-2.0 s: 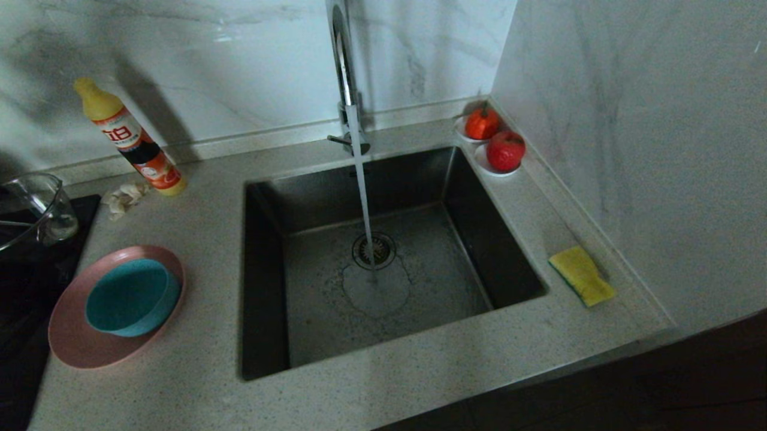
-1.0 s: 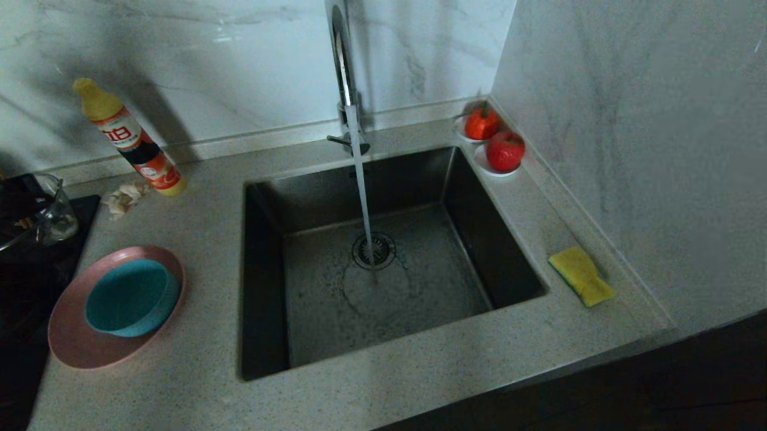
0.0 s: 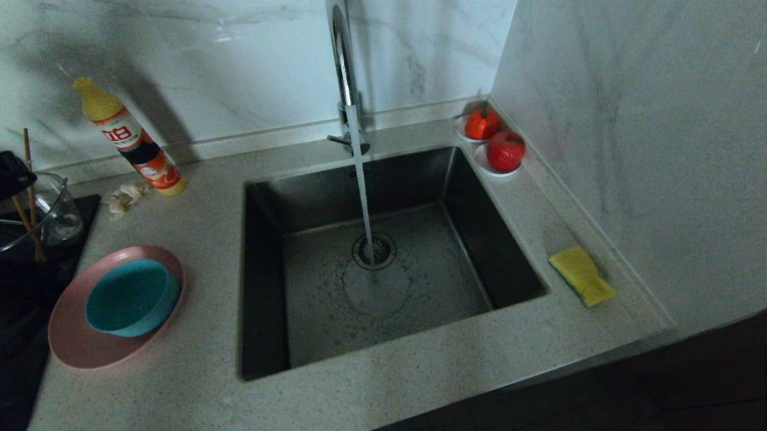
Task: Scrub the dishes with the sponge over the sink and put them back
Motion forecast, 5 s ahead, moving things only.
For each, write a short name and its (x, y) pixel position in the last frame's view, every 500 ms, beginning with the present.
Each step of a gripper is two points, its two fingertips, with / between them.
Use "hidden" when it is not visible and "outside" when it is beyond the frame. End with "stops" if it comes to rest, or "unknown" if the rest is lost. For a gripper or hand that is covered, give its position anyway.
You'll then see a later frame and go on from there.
robot's left gripper: outside/(23, 164) outside outside outside (6, 413)/(7, 413) outside stops

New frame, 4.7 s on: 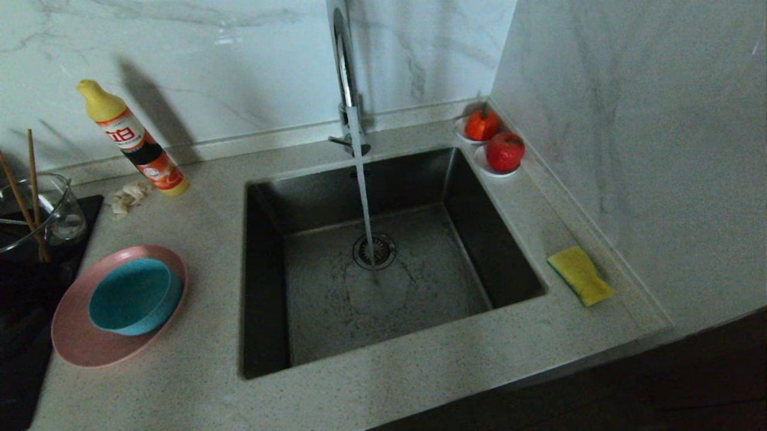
robot's right gripper: outside (751, 351)/(752, 350) (669, 350)/(670, 349) (619, 344)/(631, 338) (592, 353)/(630, 329) (580, 353)/(627, 323) (572, 345)/(622, 315) (568, 341)/(618, 310) (560, 320)/(610, 289) (563, 305)/(611, 274) (564, 297)/(612, 267)

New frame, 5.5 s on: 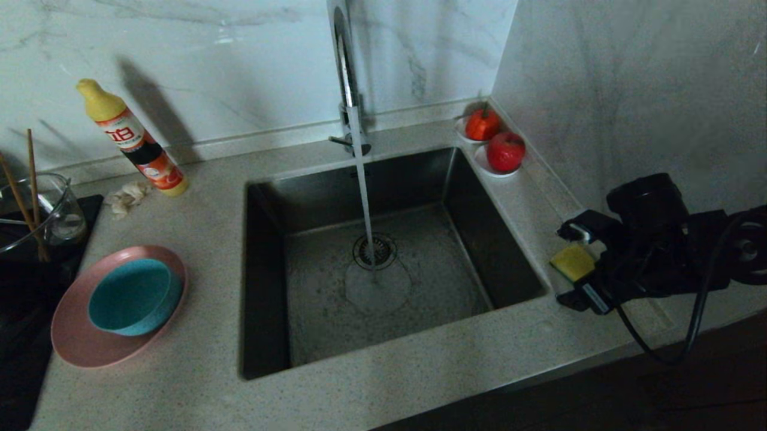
yellow and green sponge: (582, 271) (575, 272) (569, 273) (570, 274) (570, 274) (570, 274) (568, 274) (567, 273) (565, 262) (563, 250) (520, 268)
robot's right gripper: (568, 310)/(615, 280) (556, 315)/(603, 286) (548, 314)/(595, 285) (554, 307)/(607, 285) (552, 306)/(607, 288) (551, 307)/(606, 291) (550, 309)/(605, 293) (569, 302)/(592, 296) (584, 296)/(585, 296) (575, 282)/(576, 281) (531, 308)/(532, 307)

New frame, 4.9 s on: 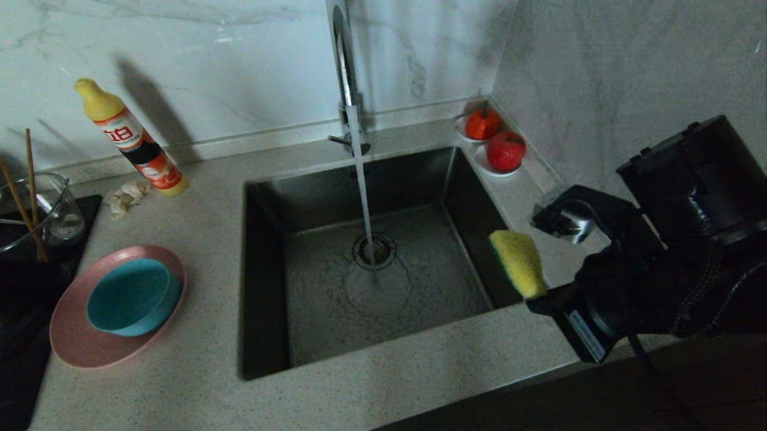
yellow and green sponge: (518, 266) (533, 283) (534, 295) (532, 307) (529, 317) (527, 315) (524, 313) (517, 312) (504, 310) stops
robot's left gripper: outside outside outside outside outside outside outside (92, 273)/(93, 273) (107, 267)/(113, 265) (91, 269)/(136, 250) (58, 286)/(125, 261)
robot's right gripper: (535, 305)/(537, 304) (547, 323)/(548, 321) (568, 364)/(569, 362) (556, 371)/(557, 369) (553, 368)/(553, 366) (554, 370)/(555, 368) (551, 360)/(552, 359) (536, 360)/(537, 358) (518, 354)/(519, 353) (519, 353)/(520, 352) (523, 349)/(524, 348)

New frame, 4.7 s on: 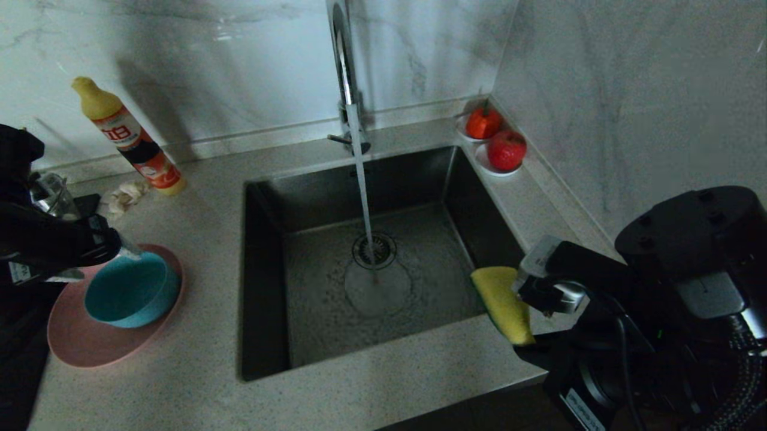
yellow and green sponge: (502, 306) (506, 303) (509, 292) (509, 292) (511, 292) (513, 291) (512, 292) (513, 293) (521, 292) (531, 290) (540, 290)
teal bowl: (131, 290) (131, 290) (131, 290) (131, 290) (130, 288) (127, 285) (129, 263) (130, 215) (191, 215) (267, 229) (335, 238)
robot's left gripper: (84, 273)/(137, 251) (60, 293)/(128, 267) (75, 310)/(144, 281) (69, 315)/(139, 284) (76, 322)/(143, 289) (91, 311)/(130, 292) (107, 283)/(110, 282) (104, 236)/(106, 235) (199, 225)/(201, 224) (287, 250)/(289, 249) (312, 255)/(314, 255)
robot's right gripper: (521, 351)/(522, 350) (523, 348)/(524, 347) (526, 333)/(527, 332) (527, 336)/(528, 334) (527, 336)/(528, 335) (528, 336)/(529, 334) (529, 336)/(530, 335) (530, 338)/(531, 336) (528, 338)/(529, 336) (539, 330)/(541, 329) (554, 340)/(555, 339)

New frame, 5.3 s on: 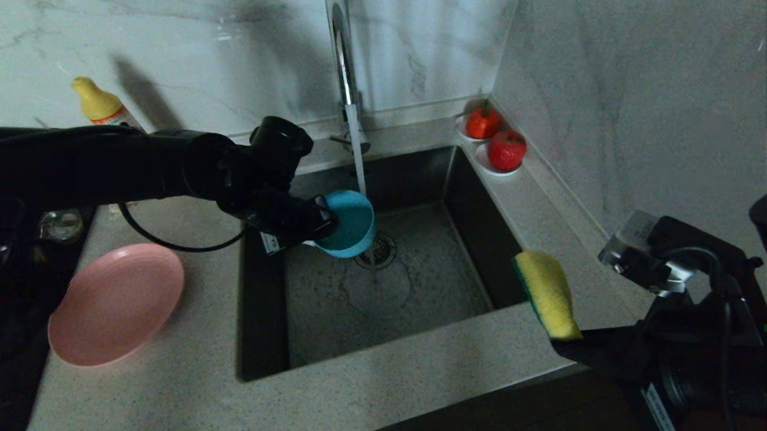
yellow and green sponge: (546, 296) (557, 297) (558, 304) (559, 303) (564, 299) (567, 298) (564, 298) (563, 308) stops
teal bowl: (342, 224) (353, 221) (354, 223) (354, 219) (355, 214) (342, 233) (300, 237) (274, 198) (267, 154) (261, 111) (255, 79)
robot's left gripper: (321, 240)/(323, 239) (334, 236)/(336, 235) (335, 239)/(337, 238) (334, 236)/(336, 235) (335, 231)/(336, 230) (322, 250)/(324, 249) (266, 244)/(269, 244) (240, 196)/(243, 196) (233, 150)/(236, 150) (231, 106)/(233, 106) (208, 62)/(211, 61)
robot's right gripper: (560, 347)/(561, 345) (568, 349)/(569, 347) (570, 356)/(571, 355) (571, 356)/(572, 354) (575, 351)/(575, 350) (578, 348)/(579, 346) (577, 349)/(578, 348) (576, 356)/(577, 355) (576, 357)/(577, 356) (575, 352)/(576, 351) (571, 351)/(572, 350)

